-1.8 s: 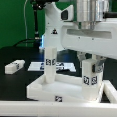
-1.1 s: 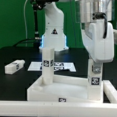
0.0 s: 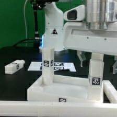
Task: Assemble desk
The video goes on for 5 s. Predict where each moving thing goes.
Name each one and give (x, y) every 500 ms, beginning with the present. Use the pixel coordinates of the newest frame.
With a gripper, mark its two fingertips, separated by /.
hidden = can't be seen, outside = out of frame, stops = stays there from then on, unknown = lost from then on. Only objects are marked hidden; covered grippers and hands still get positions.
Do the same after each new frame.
white square tabletop: (67, 90) (67, 90) (67, 90) (67, 89) (67, 88) (68, 86) (67, 87) stops
white table leg: (95, 80) (95, 80) (95, 80) (92, 80) (90, 80) (80, 79) (83, 79) stops
white table leg: (48, 66) (48, 66) (48, 66) (50, 64) (52, 63) (61, 60) (56, 62) stops
white table leg: (96, 70) (96, 70) (96, 70) (97, 71) (98, 72) (99, 73) (98, 72) stops
gripper: (87, 67)/(111, 71) (84, 67)/(110, 69) (87, 68)/(103, 68) (89, 68)/(101, 69) (87, 67)/(97, 70) (79, 66)/(87, 69) (70, 55)/(87, 60) (33, 47)/(49, 50) (29, 47)/(46, 49) outside/(14, 52) outside/(13, 55)

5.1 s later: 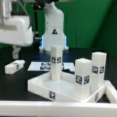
white table leg: (15, 67) (15, 67) (15, 67) (15, 67) (15, 67) (15, 67) (15, 67) (14, 67) (15, 66) (16, 61) (18, 56)
gripper: outside/(14, 59) (3, 59)/(16, 62) (1, 58)/(14, 60) (0, 59)/(14, 60) outside/(15, 64) (1, 65)/(16, 66) (0, 68)/(15, 69) (4, 68)/(11, 69) (5, 68)/(11, 69) (7, 57)/(14, 57) (6, 57)/(13, 57)

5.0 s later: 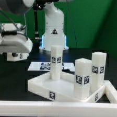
white table leg: (18, 56) (19, 54) (19, 54) (18, 56) (23, 53) (23, 53) (26, 53) (30, 54) (32, 57) (34, 58) (35, 61)
gripper: (6, 57)/(13, 57) (10, 47)/(18, 47) (11, 44)/(19, 44) (8, 42)/(17, 43) (18, 33)/(27, 33) (17, 32)/(27, 33) (22, 31)/(32, 32) (27, 35)/(37, 35) (26, 35)/(36, 35) (30, 38)/(39, 39) (31, 41)/(40, 42)

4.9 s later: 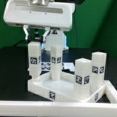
white square tabletop: (67, 87) (67, 87) (67, 87) (66, 87) (64, 86) stops
white table leg: (35, 61) (36, 62) (37, 63) (36, 65) (35, 66) stops
white table leg: (83, 79) (83, 79) (82, 79) (80, 79) stops
white table leg: (56, 62) (56, 62) (56, 62) (55, 62) (53, 62) stops
white table leg: (98, 72) (98, 72) (98, 72) (96, 72) (95, 71) stops
gripper: (31, 41)/(40, 42) (34, 42)/(43, 43) (33, 43)/(42, 44) (33, 45)/(42, 46) (31, 46)/(41, 47) (25, 45)/(46, 48) (25, 38)/(47, 40) (25, 43)/(47, 44) (25, 47)/(46, 48) (23, 52)/(44, 53) (29, 53)/(39, 53)

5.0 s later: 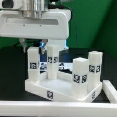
white square tabletop: (64, 86) (65, 86) (67, 87) stops
white table leg: (34, 66) (34, 66) (35, 66) (35, 66) (36, 67) stops
white table leg: (80, 78) (81, 78) (83, 79) (85, 79) (85, 79) stops
white table leg: (53, 62) (54, 62) (55, 62) (55, 63) stops
white table leg: (95, 71) (95, 71) (98, 71) stops
gripper: (29, 53)/(39, 53) (30, 52)/(39, 53) (32, 52)/(37, 54) (34, 53)/(36, 55) (36, 53)/(36, 55) (33, 52)/(40, 56) (29, 53)/(46, 56) (26, 54)/(47, 55) (27, 55)/(45, 55) (31, 55)/(41, 55) (32, 55)/(41, 56)

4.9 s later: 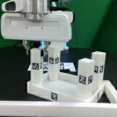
gripper: (32, 55)/(41, 56) (32, 55)/(39, 56) (36, 55)/(38, 57) (37, 55)/(37, 57) (32, 54)/(42, 58) (29, 55)/(47, 57) (28, 56)/(50, 56) (26, 56)/(48, 56) (32, 56)/(42, 56) (31, 56)/(41, 56) (33, 56)/(39, 57)

